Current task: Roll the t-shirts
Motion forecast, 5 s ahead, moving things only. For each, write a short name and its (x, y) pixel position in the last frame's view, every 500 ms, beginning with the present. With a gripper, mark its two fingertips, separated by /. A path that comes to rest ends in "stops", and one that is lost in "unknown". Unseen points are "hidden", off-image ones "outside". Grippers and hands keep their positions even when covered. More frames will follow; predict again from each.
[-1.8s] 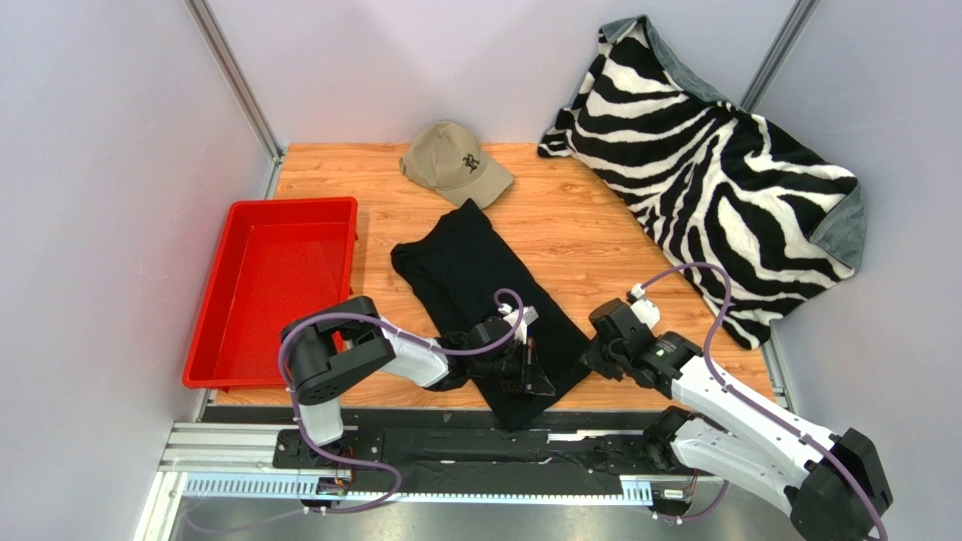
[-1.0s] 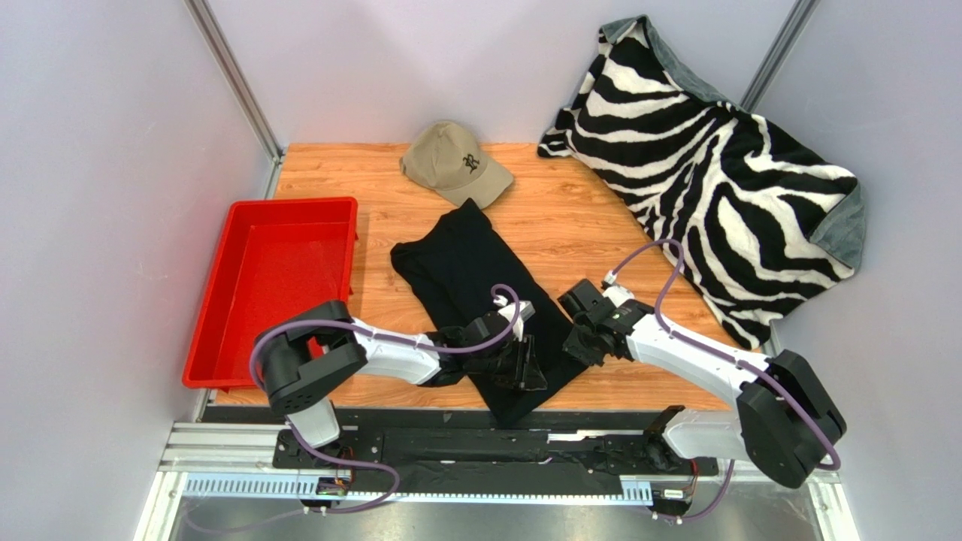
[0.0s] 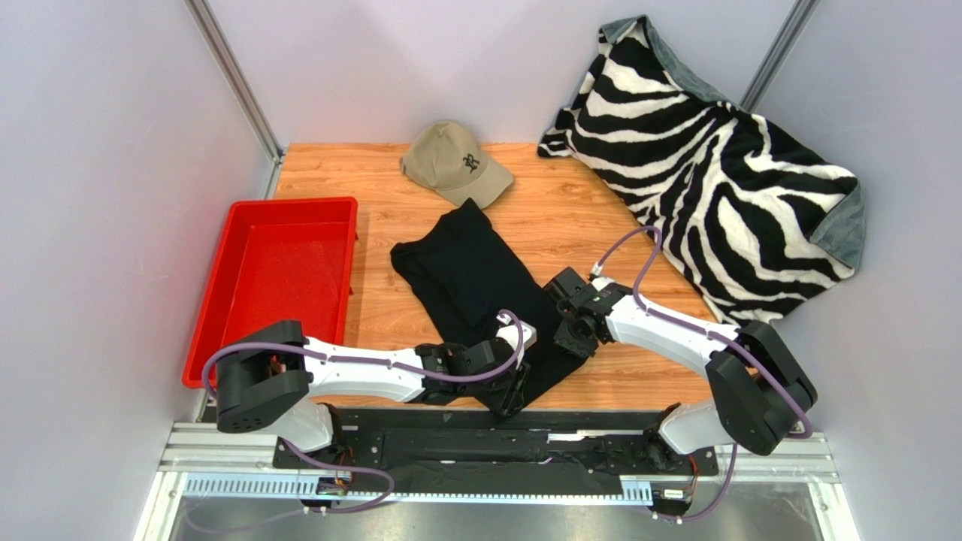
robot's left gripper: (509, 394)/(521, 402) (511, 402)/(511, 402) (512, 402)/(512, 402) (514, 403)/(514, 403) (512, 402)/(513, 402) (495, 375)/(507, 382) (508, 378)/(526, 395) (519, 379)/(536, 398) (525, 389)/(526, 390) (515, 389)/(515, 389) (513, 393)/(514, 393)
robot's right gripper: (563, 347)/(568, 349) (554, 338)/(570, 345) (553, 338)/(572, 345) (553, 363)/(571, 370) (553, 362)/(559, 364) (547, 359)/(554, 360) (546, 360)/(553, 361) (545, 360)/(553, 362) (534, 349)/(565, 357) (551, 340)/(583, 354) (546, 345)/(572, 358)

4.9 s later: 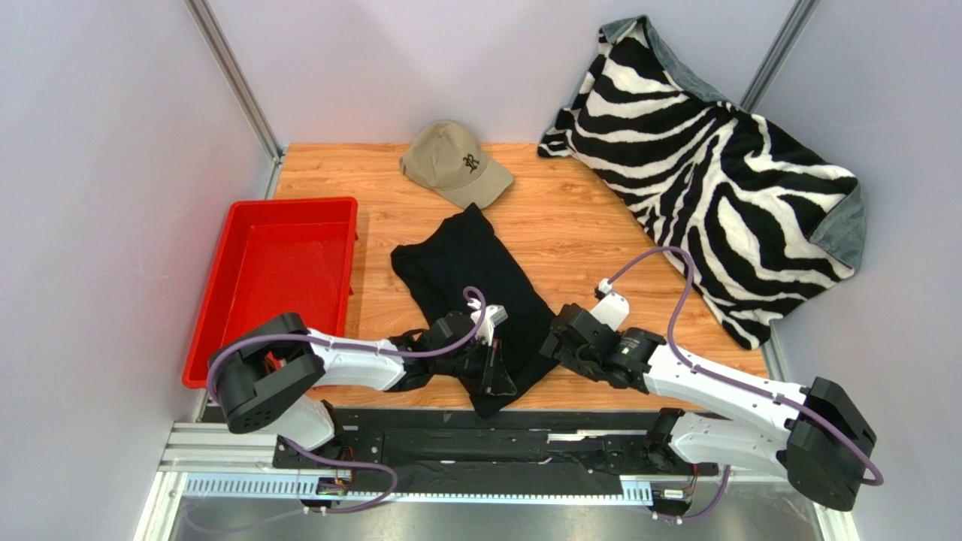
black t-shirt: (478, 308) (482, 312) (486, 313) (490, 310) (490, 308) (487, 310) (482, 311) (481, 312) (487, 315) (496, 317) (499, 311)
robot's left gripper: (513, 391)/(514, 391) (511, 394)/(515, 395) (516, 370)/(530, 382) (525, 374)/(545, 398) (524, 383)/(533, 393) (525, 390)/(525, 390) (519, 390)/(519, 390) (517, 391)/(517, 391) (511, 388)/(518, 391) (513, 373)/(526, 386) (522, 377)/(541, 402)
robot's right gripper: (544, 346)/(572, 360) (557, 349)/(562, 352) (569, 347)/(572, 348) (568, 351)/(571, 351) (566, 351)/(571, 352) (561, 325)/(596, 340) (559, 343)/(588, 361) (555, 348)/(577, 360) (567, 345)/(569, 346) (578, 347)/(580, 347) (575, 348)/(577, 349)

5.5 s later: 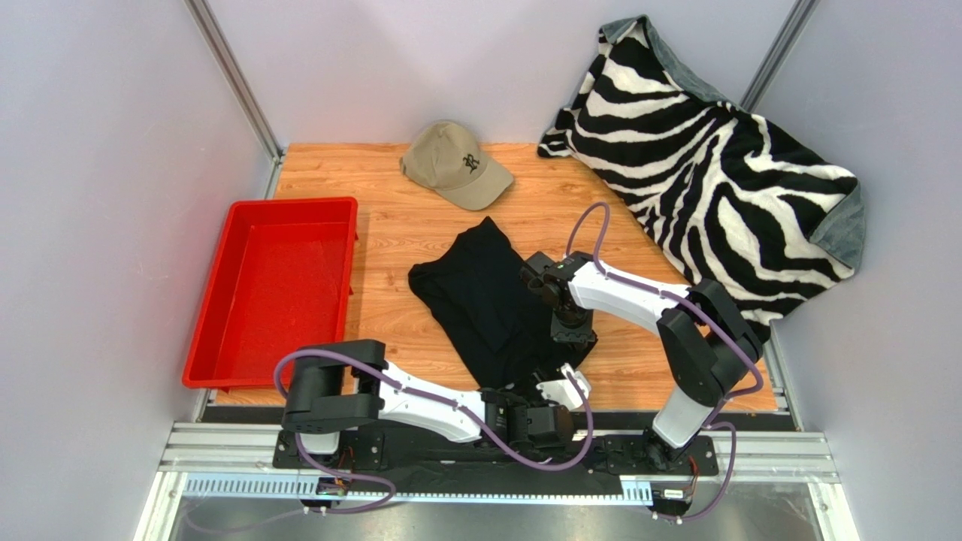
robot's left gripper: (523, 383)/(534, 399) (515, 386)/(515, 386) (514, 388)/(514, 388) (518, 394)/(518, 394) (516, 395)/(522, 396) (505, 363)/(518, 372) (525, 375)/(542, 396) (521, 376)/(538, 397) (517, 376)/(545, 410) (519, 379)/(538, 401) (529, 391)/(529, 391)
robot's right gripper: (575, 348)/(577, 349) (556, 325)/(585, 332) (557, 346)/(582, 359) (557, 340)/(576, 353) (571, 348)/(571, 348) (583, 346)/(584, 346) (580, 345)/(580, 345) (580, 346)/(580, 346) (580, 346)/(580, 346) (580, 346)/(580, 346) (567, 339)/(587, 342)

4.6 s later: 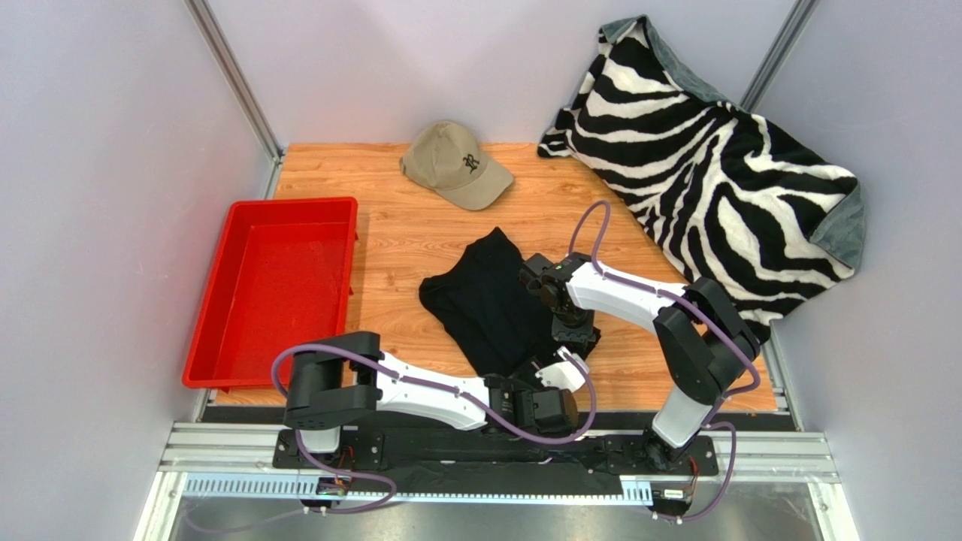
robot's left gripper: (521, 381)/(537, 399) (525, 391)/(525, 391) (524, 391)/(524, 391) (529, 397)/(529, 397) (528, 399)/(528, 399) (518, 391)/(527, 395) (504, 369)/(521, 385) (525, 367)/(547, 393) (523, 372)/(541, 392) (533, 382)/(533, 382) (528, 385)/(528, 385)
robot's right gripper: (580, 346)/(580, 346) (562, 333)/(588, 338) (570, 323)/(597, 337) (560, 348)/(583, 363) (567, 354)/(576, 360) (568, 349)/(568, 349) (565, 349)/(565, 349) (562, 349)/(562, 349) (562, 349)/(562, 349) (550, 332)/(584, 342) (575, 310)/(609, 331)

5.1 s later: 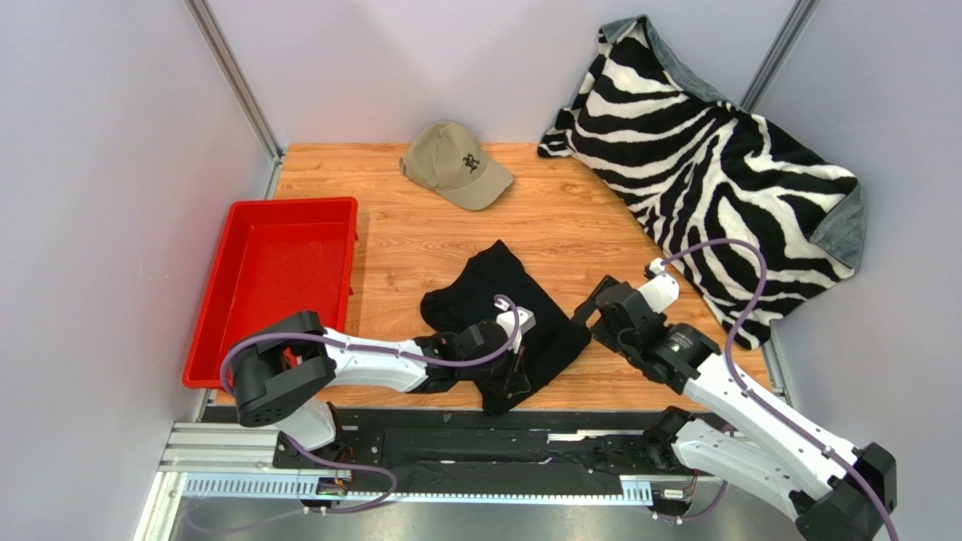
black t-shirt: (504, 323) (508, 335) (507, 335) (504, 334) (512, 298) (517, 300) (520, 298) (522, 296) (523, 298) (526, 310) (530, 330)
robot's left gripper: (527, 387)/(527, 387) (531, 402)/(531, 402) (533, 400)/(533, 400) (528, 393)/(528, 393) (531, 353)/(532, 353) (517, 350)/(528, 357) (527, 343)/(548, 363) (528, 345)/(545, 365) (540, 360)/(540, 360) (548, 375)/(548, 375) (547, 394)/(547, 394)
robot's right gripper: (578, 310)/(611, 332) (575, 324)/(605, 344) (569, 353)/(596, 370) (562, 353)/(579, 363) (573, 311)/(580, 315) (576, 316)/(583, 318) (575, 316)/(582, 318) (575, 317)/(582, 318) (568, 312)/(594, 319) (573, 305)/(601, 318) (578, 340)/(603, 355)

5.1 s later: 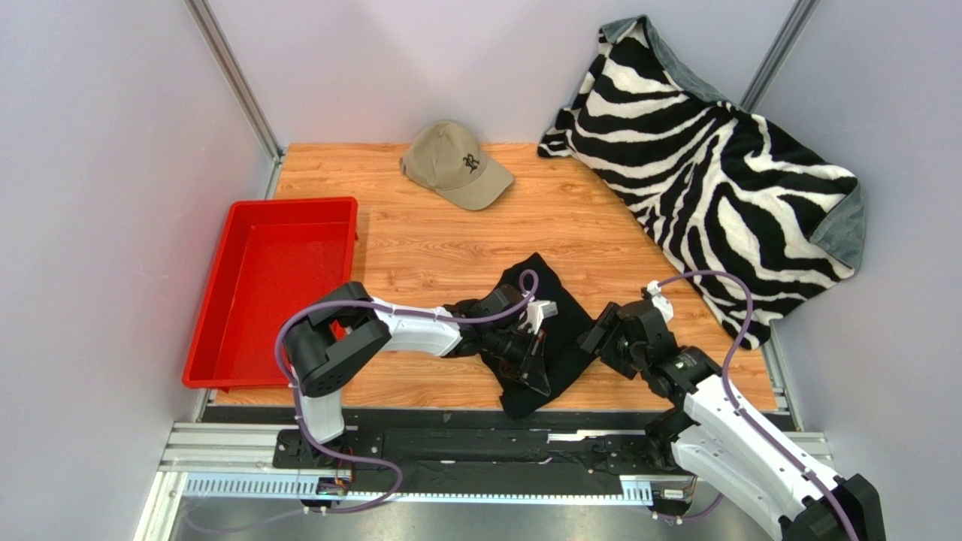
robot's left gripper: (547, 393)/(547, 393) (547, 392)/(547, 392) (537, 379)/(549, 383) (542, 354)/(562, 372) (545, 351)/(572, 386) (548, 358)/(562, 380) (552, 369)/(552, 369) stops
robot's right gripper: (579, 340)/(603, 356) (584, 344)/(605, 359) (592, 335)/(595, 336) (592, 329)/(595, 330) (591, 329)/(594, 329) (590, 329)/(593, 330) (576, 317)/(607, 327) (584, 304)/(612, 322) (580, 323)/(607, 341) (577, 317)/(602, 334) (582, 311)/(606, 327)

